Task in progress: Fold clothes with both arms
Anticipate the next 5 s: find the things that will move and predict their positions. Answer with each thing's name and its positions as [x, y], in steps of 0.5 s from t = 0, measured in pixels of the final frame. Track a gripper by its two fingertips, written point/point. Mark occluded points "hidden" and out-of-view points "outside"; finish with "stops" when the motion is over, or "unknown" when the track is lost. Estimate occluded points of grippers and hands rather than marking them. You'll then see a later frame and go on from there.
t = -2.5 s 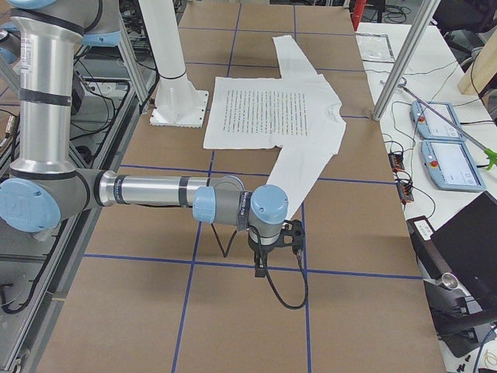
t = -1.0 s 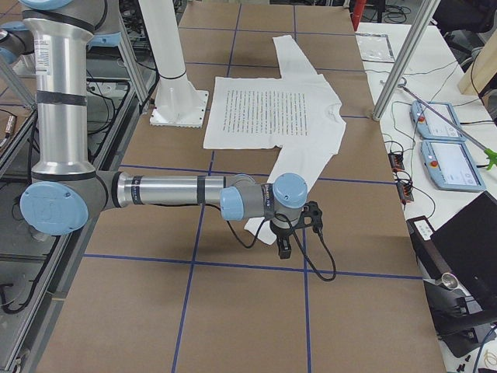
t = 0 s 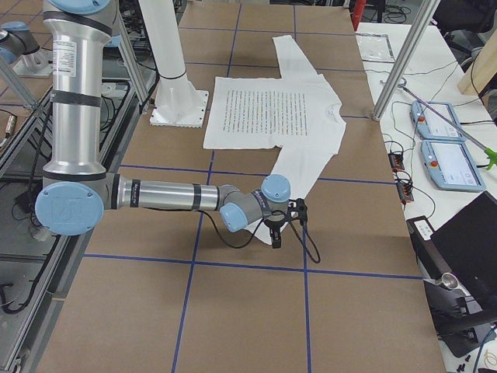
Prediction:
white long-sleeve printed shirt: [281, 123] [281, 123] [281, 123] [281, 123] [281, 123] [281, 122] [281, 121] [280, 120] [279, 115] [277, 111] [277, 110]
robot's right gripper: [272, 222]/[275, 244] [266, 221]/[270, 242] [264, 224]/[268, 245] [263, 227]/[266, 246] [262, 230]/[264, 246] [264, 233]/[265, 240] [269, 226]/[269, 227] [274, 180]/[274, 181] [288, 112]/[288, 113] [295, 61]/[295, 61] [288, 58]/[288, 59]

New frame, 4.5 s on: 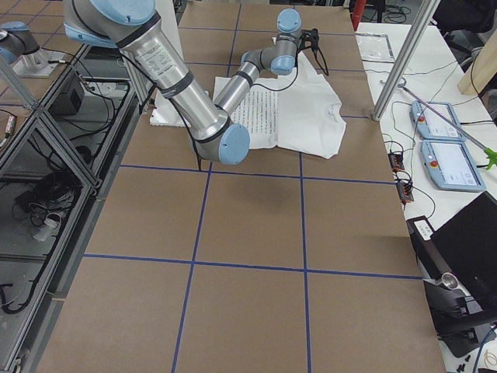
robot's left gripper: outside outside/[288, 0] outside/[288, 0] outside/[290, 0] outside/[292, 1] [292, 11]/[291, 17] [286, 25]/[287, 31] [284, 31]/[286, 37] [282, 34]/[284, 40] stops
robot's right gripper: [294, 60]/[294, 61] [287, 59]/[288, 59] [290, 68]/[290, 68] [292, 67]/[292, 72] [291, 57]/[292, 71] [290, 65]/[291, 77] [290, 82]/[292, 93] [289, 96]/[292, 109] stops

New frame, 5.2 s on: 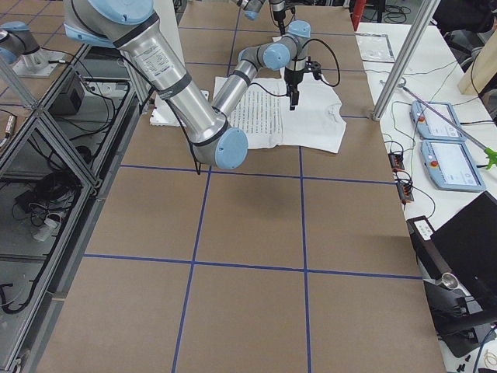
robot's left gripper: [281, 36]/[283, 40] [282, 38]/[283, 40] [284, 39]/[284, 39] [287, 39]/[287, 39] [297, 49]/[297, 49] [303, 55]/[303, 55] [303, 62]/[303, 62] [305, 79]/[305, 79] [294, 100]/[294, 100] [285, 111]/[285, 111] [283, 109]/[287, 112]
robot's right gripper: [288, 98]/[292, 110] [288, 98]/[292, 111] [288, 101]/[291, 113] [285, 109]/[288, 123] [283, 128]/[286, 142] [282, 148]/[286, 165] [283, 155]/[286, 173] stops

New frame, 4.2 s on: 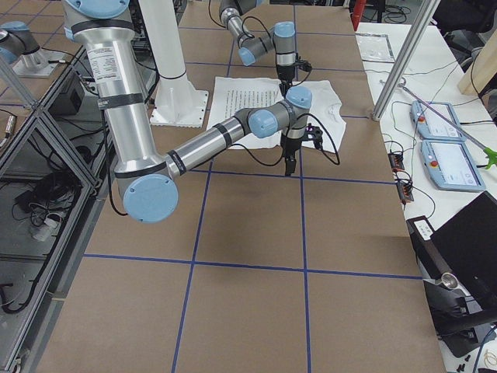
robot's left gripper: [287, 108]/[287, 108] [284, 111]/[286, 113] [282, 105]/[288, 110] [273, 82]/[275, 87] [264, 58]/[263, 64] [261, 52]/[259, 57] [260, 50]/[258, 54] stops
robot's right gripper: [285, 158]/[288, 175] [284, 158]/[287, 175] [284, 153]/[287, 170] [272, 139]/[272, 156] [243, 127]/[240, 143] [224, 132]/[220, 146] [217, 136]/[214, 150] [213, 137]/[209, 150] [211, 140]/[208, 149] [210, 142]/[207, 150] [208, 145]/[207, 147]

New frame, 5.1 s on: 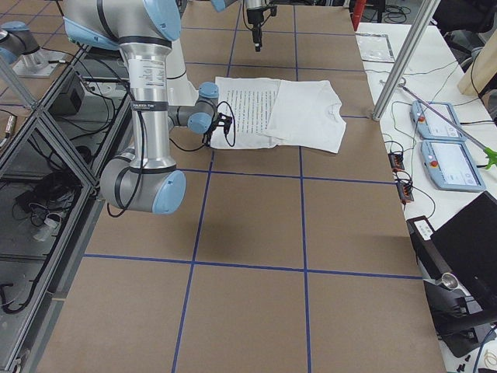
robot's left gripper: [260, 48]/[258, 53] [256, 51]/[255, 56] [234, 63]/[236, 69] [221, 71]/[224, 79] [218, 75]/[220, 82] stops
robot's right gripper: [208, 145]/[208, 146] [209, 138]/[209, 138] [215, 131]/[215, 131] [218, 128]/[218, 128] stops

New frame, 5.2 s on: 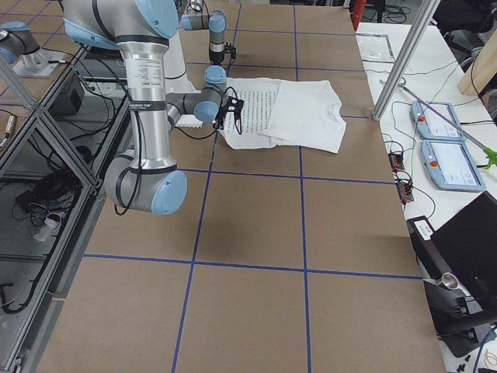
white long-sleeve printed shirt: [280, 113] [280, 112] [281, 111] [275, 110] [270, 110] [274, 110] [278, 110] [283, 110] [286, 110] stops
reacher stick with green handle: [454, 126] [454, 126] [454, 126] [468, 84] [481, 40] hidden hidden hidden hidden hidden hidden
robot's left gripper: [216, 79]/[217, 82] [217, 80]/[217, 81] [216, 74]/[216, 74] [213, 59]/[213, 59] [203, 52]/[204, 53] [206, 49]/[206, 49] [234, 44]/[234, 44] [265, 52]/[265, 52] [287, 57]/[288, 57] [298, 65]/[298, 65] [302, 66]/[302, 67]
robot's right gripper: [222, 129]/[221, 129] [222, 129]/[222, 129] [222, 124]/[222, 125] [211, 116]/[211, 116] [197, 107]/[196, 108] [206, 104]/[206, 104] [245, 99]/[245, 100] [290, 106]/[289, 107] [307, 118]/[306, 118] [310, 125]/[309, 126] [312, 125]/[312, 126]

